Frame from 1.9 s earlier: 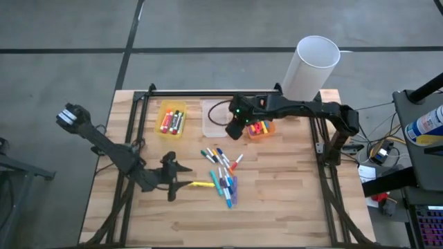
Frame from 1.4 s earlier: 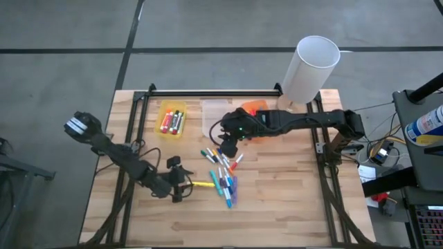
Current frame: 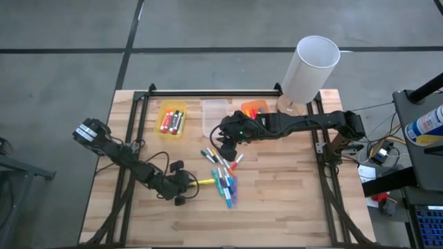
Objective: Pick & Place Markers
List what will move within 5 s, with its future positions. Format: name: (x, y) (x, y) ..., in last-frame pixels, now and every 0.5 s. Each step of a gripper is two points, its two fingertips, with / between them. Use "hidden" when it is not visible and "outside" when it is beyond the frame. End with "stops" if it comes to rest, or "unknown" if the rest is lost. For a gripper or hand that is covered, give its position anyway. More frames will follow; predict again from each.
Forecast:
yellow highlighter: (202, 182) (200, 177) (199, 172) (197, 168) (195, 165) (193, 163) (193, 161) (194, 160) (194, 158) (193, 153) (192, 149)
robot's left gripper: (195, 183)/(195, 186) (197, 180)/(197, 183) (194, 174)/(194, 177) (190, 169)/(190, 173) (187, 165)/(187, 169) (187, 163)/(187, 167) (187, 162)/(187, 166) (187, 161)/(187, 165) (187, 156)/(187, 162) stops
robot's right gripper: (218, 139)/(219, 135) (231, 144)/(232, 141) (235, 161)/(237, 155) (212, 176)/(212, 167) (198, 172)/(198, 162) (195, 168)/(194, 158) (195, 164)/(194, 157) (194, 161)/(194, 158) (194, 160)/(194, 157) (194, 157)/(194, 154) (194, 148)/(194, 145)

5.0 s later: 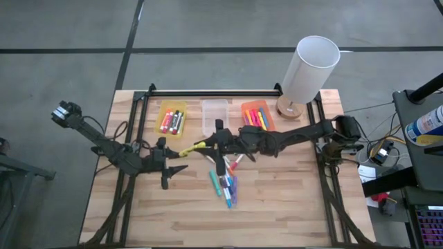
yellow highlighter: (192, 149) (211, 134) (221, 126) hidden (262, 122) (262, 122) (262, 122) (262, 122) (261, 123) (259, 123) (257, 123)
robot's left gripper: (187, 155)/(188, 165) (187, 158)/(189, 167) (187, 162)/(187, 171) (186, 163)/(187, 172) (186, 163)/(187, 172) (186, 163)/(187, 172) (186, 163)/(187, 172) (186, 163)/(187, 172) (186, 163)/(187, 172) (186, 165)/(187, 174) (190, 173)/(189, 182)
robot's right gripper: (194, 148)/(194, 145) (207, 133)/(208, 130) (226, 125)/(228, 123) (235, 126)/(237, 124) (251, 120)/(253, 119) (258, 116)/(260, 115) (258, 121)/(261, 120) (256, 121)/(261, 119) (252, 121)/(256, 119) (236, 127)/(239, 124) (225, 140)/(227, 137)

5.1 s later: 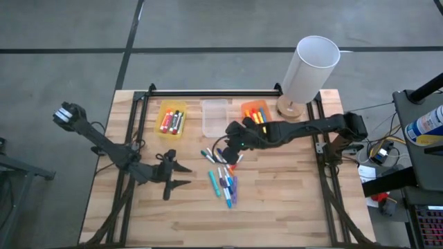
teal highlighter: (214, 183) (214, 183) (214, 183) (215, 183) (215, 183) (217, 182) (218, 177) (215, 170) (212, 166) stops
purple highlighter: (235, 190) (235, 190) (235, 190) (235, 190) (236, 190) (248, 190) (268, 190) (286, 191) (302, 191) (316, 192) (320, 192)
robot's left gripper: (191, 172)/(191, 182) (199, 175)/(197, 185) (211, 175)/(208, 184) (217, 176)/(214, 184) (215, 177)/(212, 185) (213, 181)/(212, 183) (217, 178)/(216, 180) (208, 163)/(207, 166) stops
robot's right gripper: (225, 141)/(227, 138) (229, 147)/(230, 144) (235, 148)/(237, 146) (235, 149)/(236, 147) (235, 149)/(236, 147) (238, 148)/(239, 146) (246, 146)/(247, 144) (240, 159)/(241, 157) (216, 172)/(218, 161) (211, 170)/(213, 159) (211, 169)/(212, 164)

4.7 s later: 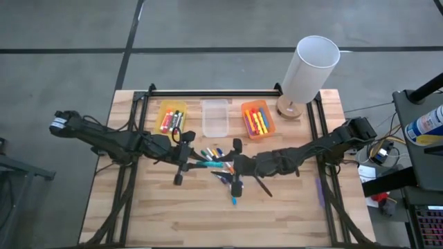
teal highlighter: (210, 164) (210, 162) (210, 160) (223, 147) hidden hidden hidden (261, 120) hidden hidden (262, 120)
robot's left gripper: (207, 162)/(207, 165) (207, 162)/(207, 165) (208, 153)/(207, 162) (205, 151)/(205, 161) (205, 165)/(204, 175) (201, 178)/(198, 188) (199, 184)/(195, 194) stops
robot's right gripper: (211, 171)/(212, 162) (212, 167)/(212, 164) (212, 164)/(212, 161) (221, 149)/(222, 146) (240, 126)/(242, 123) (252, 113)/(254, 112) (257, 117)/(259, 116) (255, 119)/(259, 118) (254, 121)/(260, 117) (258, 140)/(264, 135) (269, 166)/(274, 162)

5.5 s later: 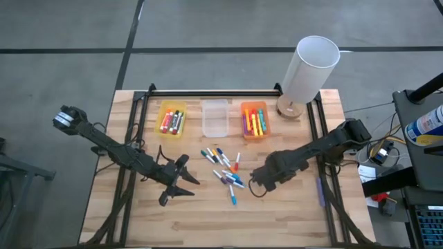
purple highlighter: (320, 192) (320, 192) (320, 192) (320, 192) (320, 192) (320, 192) (320, 193) (318, 194) (316, 194) (309, 195) (293, 196)
robot's right gripper: (286, 177)/(286, 177) (307, 186)/(307, 186) (314, 192)/(314, 192) (321, 213)/(321, 213) (320, 206)/(320, 205) (315, 207)/(321, 204) (320, 201)/(323, 199) (324, 197)/(324, 197) (324, 203)/(324, 202) (308, 208)/(308, 208) (285, 199)/(285, 199)

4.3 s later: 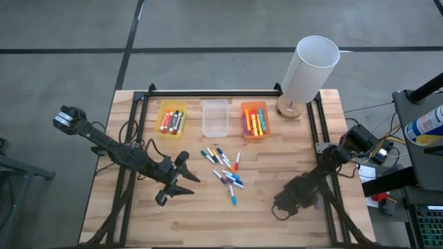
purple highlighter: (315, 195) (299, 196) (284, 196) (271, 196) (267, 196) (264, 194) (264, 185) (262, 159) (253, 120) stops
robot's left gripper: (199, 182)/(194, 193) (199, 181)/(194, 192) (199, 181)/(194, 192) (199, 181)/(194, 192) (199, 181)/(194, 192) (199, 181)/(194, 192) (199, 176)/(196, 188) (200, 168)/(198, 179) (200, 161)/(199, 173) stops
robot's right gripper: (311, 206)/(311, 206) (295, 204)/(295, 204) (272, 196)/(276, 193) (265, 194)/(273, 191) (257, 198)/(265, 195) (262, 193)/(265, 191) (262, 186)/(263, 185) (259, 156)/(261, 155) (250, 118)/(252, 117) stops

